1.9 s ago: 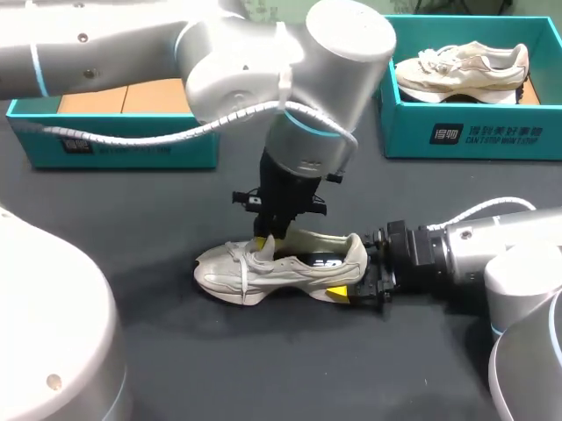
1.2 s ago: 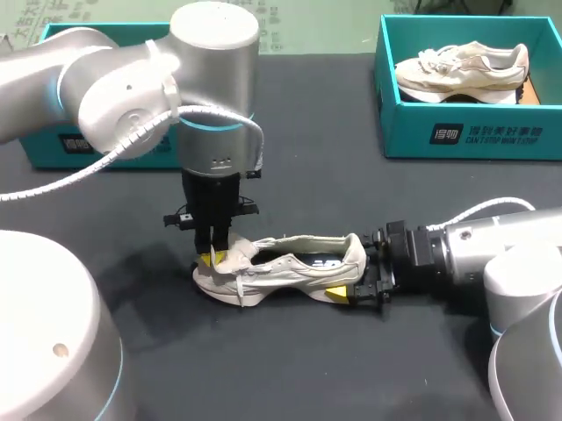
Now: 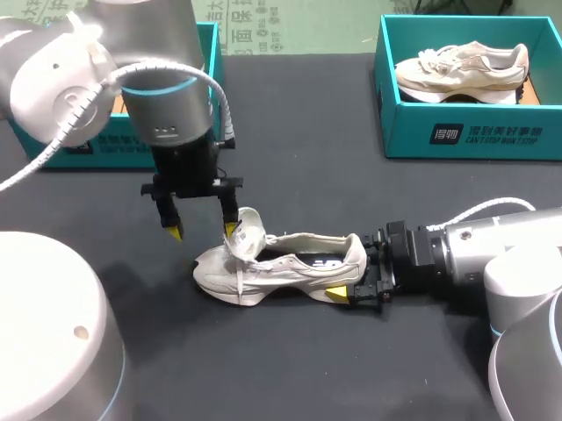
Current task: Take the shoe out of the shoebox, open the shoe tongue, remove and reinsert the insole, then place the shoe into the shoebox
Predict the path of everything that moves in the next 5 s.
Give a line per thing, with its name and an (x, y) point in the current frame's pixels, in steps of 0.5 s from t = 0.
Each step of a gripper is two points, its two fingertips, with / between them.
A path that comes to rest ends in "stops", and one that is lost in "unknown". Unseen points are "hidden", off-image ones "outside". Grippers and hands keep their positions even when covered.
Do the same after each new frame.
robot's left gripper: (186, 236)/(227, 232) (219, 188)/(247, 196) (265, 187)/(265, 188) (288, 207)/(288, 207) (295, 214)/(295, 214) (309, 241)/(309, 241) (311, 256)/(311, 256) (307, 266)/(307, 266) (303, 272)/(303, 272) (302, 269)/(302, 282) (301, 263)/(302, 277)

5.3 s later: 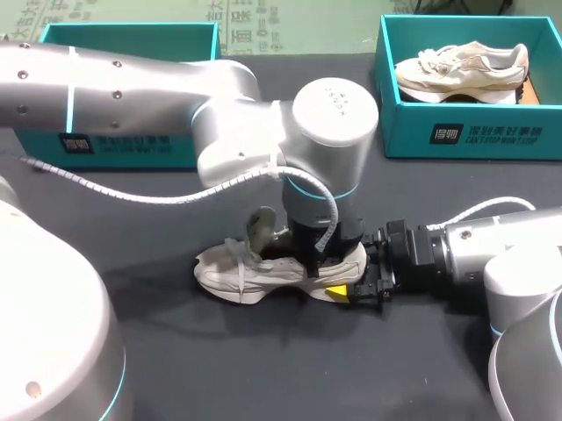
blue and black insole: (283, 268) (282, 266) (282, 264) (282, 262) (283, 258) (286, 255) (292, 252) (307, 248) stops
robot's left gripper: (301, 259)/(302, 270) (300, 262)/(300, 267) (292, 258)/(292, 258) (294, 251)/(293, 252) (300, 242)/(300, 242) (292, 235)/(292, 236) (312, 234)/(312, 235) (331, 230)/(331, 231) (326, 220)/(333, 239) (323, 225)/(332, 249) (325, 224)/(336, 251)

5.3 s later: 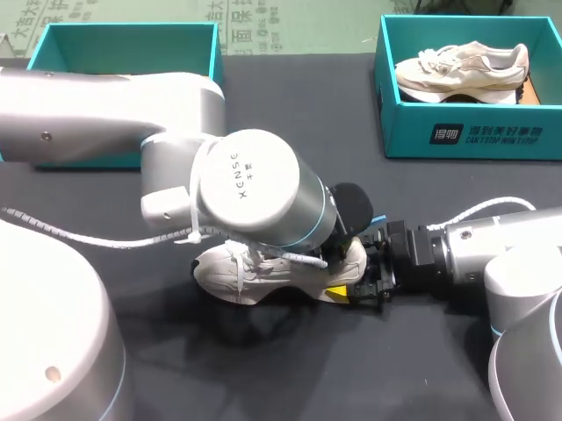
blue and black insole: (309, 248) (312, 246) (314, 245) (328, 233) (340, 222) (350, 213) (375, 177) (364, 165) (375, 120) (371, 98) (339, 79)
robot's left gripper: (329, 224)/(339, 249) (334, 231)/(339, 242) (342, 233)/(343, 235) (356, 224)/(357, 226) (382, 203)/(383, 204) (380, 201)/(381, 202) (410, 155)/(411, 157) (386, 141)/(387, 142) (398, 94)/(399, 95) (385, 60)/(386, 60) (351, 52)/(351, 53)

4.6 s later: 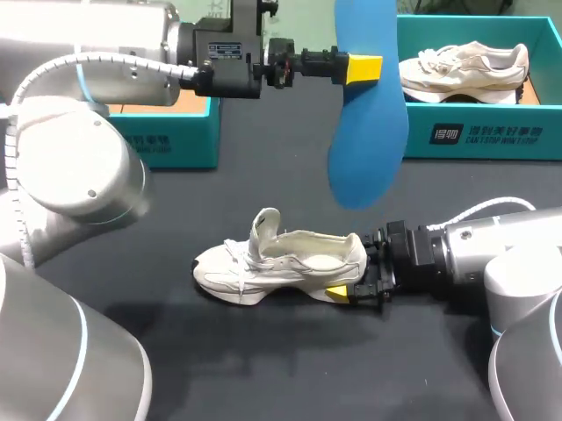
blue and black insole: (369, 95) (332, 75) (312, 84) (300, 90) (295, 93) stops
robot's left gripper: (381, 63)/(382, 64) (348, 51)/(349, 52) (327, 50)/(327, 51) (308, 66)/(308, 67) stops
robot's right gripper: (328, 290)/(328, 253) (328, 290)/(328, 253) (328, 290)/(328, 253) (328, 290)/(328, 253) (328, 292)/(328, 255) (345, 297)/(344, 258) (346, 282)/(348, 243) (345, 275)/(346, 236) (324, 258)/(331, 223) (329, 259)/(340, 224) (330, 261)/(341, 223)

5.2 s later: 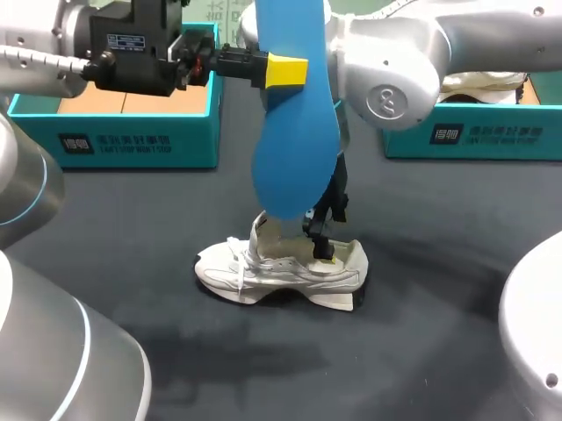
white sneaker: (282, 268) (282, 268) (282, 268) (282, 268) (282, 268) (282, 268) (282, 267) (281, 265) (283, 261) (289, 254) (294, 248)
robot's right gripper: (330, 263)/(340, 224) (337, 265)/(346, 225) (337, 269)/(344, 228) (331, 252)/(334, 212) (316, 256)/(320, 217) (316, 263)/(319, 226) (317, 260)/(319, 239) (317, 249)/(318, 246) (315, 243)/(316, 240) (317, 246)/(319, 243) (324, 245)/(327, 244)

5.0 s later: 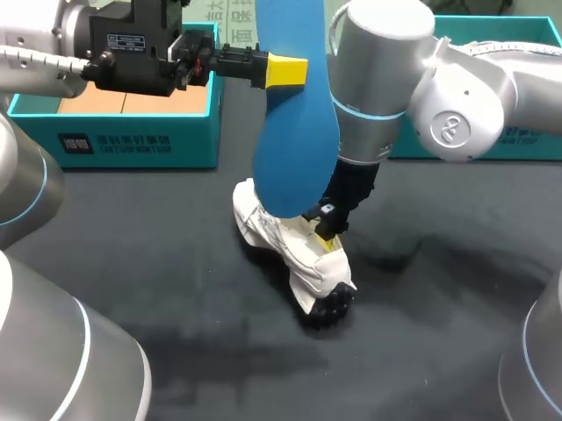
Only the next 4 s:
white sneaker: (294, 248) (312, 251) (308, 257) (306, 261) (303, 266) stops
robot's right gripper: (324, 245)/(327, 244) (333, 255)/(336, 254) (330, 261)/(334, 260) (328, 268)/(332, 268) (325, 277)/(328, 277) (322, 280)/(328, 279) (307, 264)/(344, 266) (332, 246)/(368, 252) (339, 222)/(365, 236)

